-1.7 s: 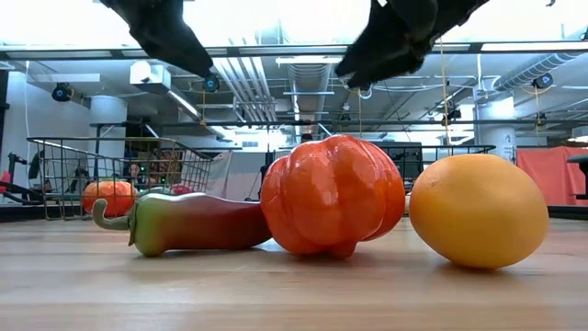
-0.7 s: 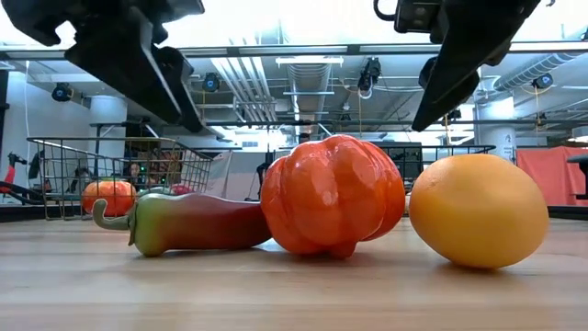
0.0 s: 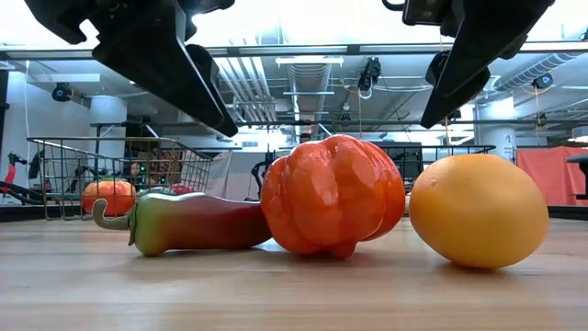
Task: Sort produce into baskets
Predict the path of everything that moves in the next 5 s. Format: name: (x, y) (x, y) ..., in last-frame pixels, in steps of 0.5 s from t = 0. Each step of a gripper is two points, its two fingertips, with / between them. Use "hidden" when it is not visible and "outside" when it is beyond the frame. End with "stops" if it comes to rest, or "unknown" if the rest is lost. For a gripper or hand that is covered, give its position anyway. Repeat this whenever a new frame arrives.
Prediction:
red and green chili pepper: (187, 223) (187, 223) (195, 223) (207, 221) (209, 221) (236, 90) (252, 9) hidden hidden hidden (282, 7)
robot's left gripper: (234, 134)/(219, 124) (240, 128)/(228, 115) (213, 155)/(195, 141) (213, 208)/(201, 222) (207, 218)/(202, 226) (218, 117)/(216, 116) outside outside outside outside (236, 10)/(242, 6)
robot's right gripper: (442, 92)/(427, 124) (426, 97)/(417, 122) (416, 54)/(403, 95) (424, 62)/(411, 107) (418, 54)/(404, 98) (376, 54)/(373, 79) outside outside outside outside outside

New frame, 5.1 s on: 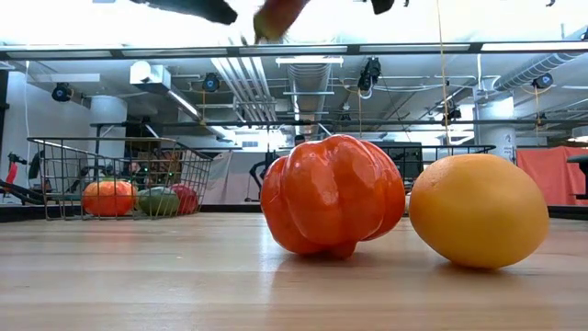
red and green chili pepper: (282, 7) (314, 53) (359, 87) (395, 126) (411, 158) (409, 173) hidden hidden hidden hidden hidden
robot's left gripper: (232, 18)/(237, 16) (212, 53)/(214, 55) (188, 85)/(187, 88) (187, 87)/(184, 89) (188, 85)/(187, 88) (188, 85)/(188, 89) (189, 85)/(189, 90) (189, 85)/(189, 89) (189, 85)/(189, 89) (193, 84)/(192, 86) (216, 53)/(220, 57)
robot's right gripper: outside (306, 36)/(317, 39) (349, 79)/(357, 75) (399, 123)/(410, 120) (395, 150)/(406, 147) (399, 165)/(410, 160) (399, 165)/(410, 161) (397, 166)/(411, 160) (396, 167)/(412, 160) (381, 126)/(397, 123) (375, 71)/(385, 79)

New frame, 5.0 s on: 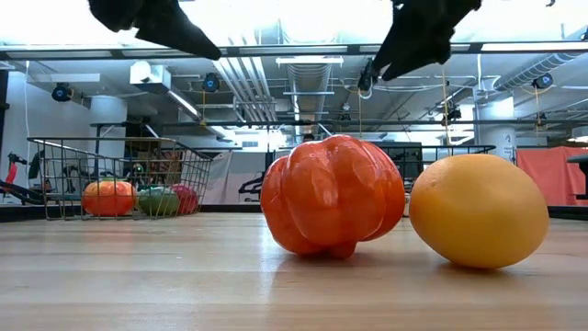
robot's left gripper: (216, 53)/(220, 57) (256, 66)/(250, 68) (285, 121)/(276, 132) (297, 140)/(288, 154) (304, 149)/(296, 164) (302, 150)/(294, 166) (297, 157)/(285, 176) (287, 173)/(271, 193) (289, 172)/(274, 191) (288, 173)/(272, 192) (287, 173)/(267, 198)
robot's right gripper: (375, 71)/(385, 79) (400, 66)/(405, 81) (378, 93)/(396, 103) (365, 147)/(387, 153) (355, 155)/(378, 163) (335, 174)/(358, 181) (323, 181)/(344, 187) (313, 185)/(332, 191) stops

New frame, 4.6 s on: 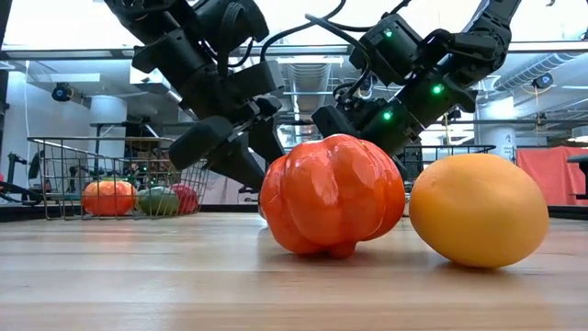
dark red apple: (293, 200) hidden hidden hidden (264, 137) (220, 102) (173, 102) (150, 134) (147, 144) (144, 154) (151, 163)
robot's left gripper: (287, 173)/(271, 193) (288, 173)/(266, 198) (304, 183)/(284, 209) (301, 186)/(286, 206) (283, 156)/(270, 167) (214, 82)/(212, 89) (160, 99)/(162, 104) (155, 124)/(145, 127) (148, 131)/(134, 131) (150, 143)/(137, 143) (156, 158)/(143, 156)
robot's right gripper: (311, 186)/(330, 192) (311, 186)/(330, 193) (311, 187)/(329, 193) (313, 164)/(331, 173) (328, 127)/(346, 137) (333, 119)/(350, 129) stops

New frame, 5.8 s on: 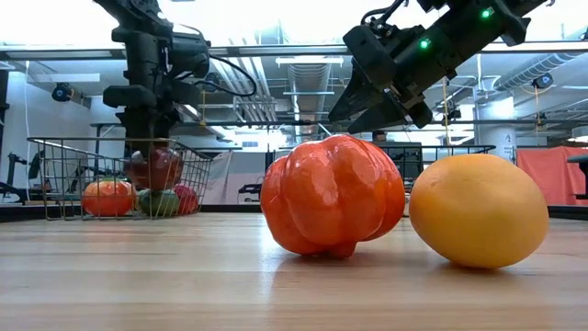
dark red apple: (153, 168) (141, 195) stops
robot's left gripper: (161, 160)/(148, 159) (162, 159)/(148, 160) (174, 133)/(165, 132) (192, 61)/(175, 48) (169, 43)/(131, 6) (187, 89)/(141, 65) (241, 98)/(199, 74) (273, 118)/(245, 114) (272, 128)/(259, 133) (267, 127)/(266, 127) (268, 132)/(268, 132)
robot's right gripper: (332, 120)/(349, 130) (332, 120)/(349, 130) (331, 117)/(346, 129) (355, 51)/(359, 77) outside/(462, 19) (530, 4)/(545, 66) (440, 41)/(461, 86) (387, 74)/(414, 114) (358, 121)/(393, 164) (338, 117)/(377, 167) (336, 132)/(377, 182)

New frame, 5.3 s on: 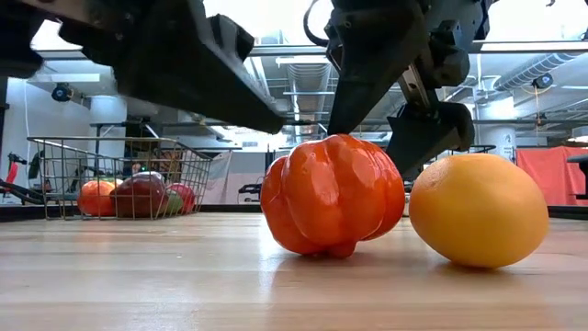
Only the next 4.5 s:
orange bell pepper: (333, 196) (327, 198) (321, 201) (315, 203) (300, 202) (299, 199) (308, 167) (316, 95) (382, 89) (415, 127)
robot's left gripper: (280, 130)/(280, 130) (297, 217)/(297, 217) (244, 217)/(244, 217) (258, 217)/(258, 217) (259, 221)/(259, 221) (246, 199)/(246, 199) (215, 99)/(215, 99) outside (199, 0)/(199, 0) (211, 1)/(211, 1)
robot's right gripper: (338, 137)/(379, 186) (343, 149)/(383, 195) (342, 158)/(378, 196) (309, 161)/(345, 200) (288, 181)/(320, 213) (287, 177)/(317, 207) (297, 143)/(323, 179) (298, 54)/(318, 88) (375, 69)/(399, 77) (403, 119)/(428, 115)

